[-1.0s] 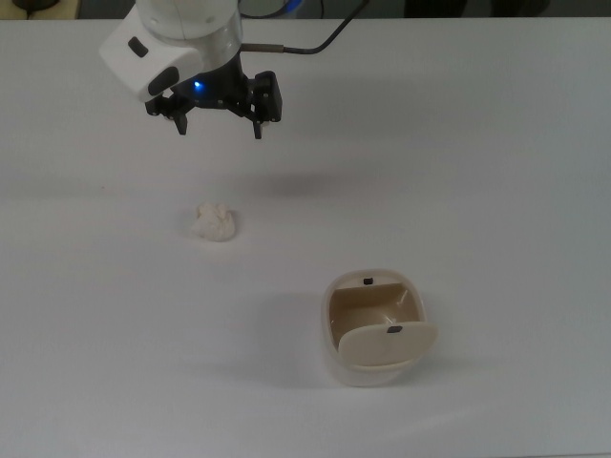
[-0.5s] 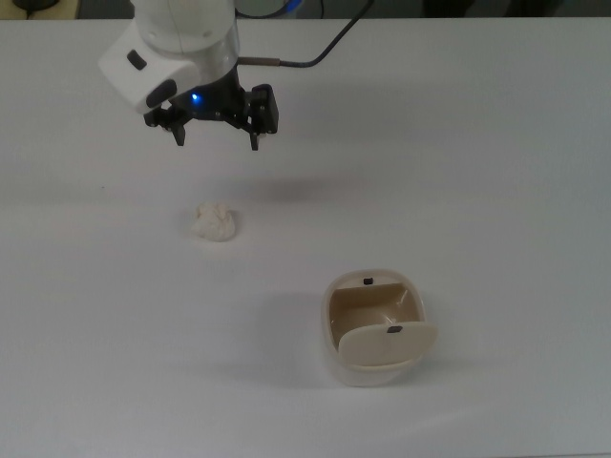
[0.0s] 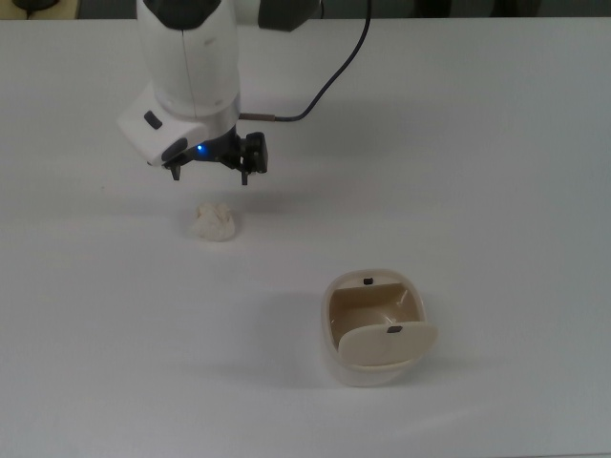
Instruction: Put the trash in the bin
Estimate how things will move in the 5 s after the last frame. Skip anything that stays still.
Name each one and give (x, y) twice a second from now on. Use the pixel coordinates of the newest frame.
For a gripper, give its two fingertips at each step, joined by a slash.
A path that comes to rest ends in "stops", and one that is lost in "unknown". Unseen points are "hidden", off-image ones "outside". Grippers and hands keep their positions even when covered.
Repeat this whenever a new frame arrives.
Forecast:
crumpled white paper ball: (214, 222) (214, 222) (214, 222) (213, 232) (203, 233) (252, 240) (353, 265) hidden (356, 337) stops
gripper: (182, 176)/(244, 181) (173, 210)/(230, 214) (191, 217)/(240, 219) (207, 226)/(226, 227) (207, 231)/(211, 232) (240, 235)/(245, 236) (356, 273)/(361, 273) (351, 279)/(384, 286) (327, 256)/(392, 272) (280, 182)/(344, 192) (239, 148)/(304, 159)

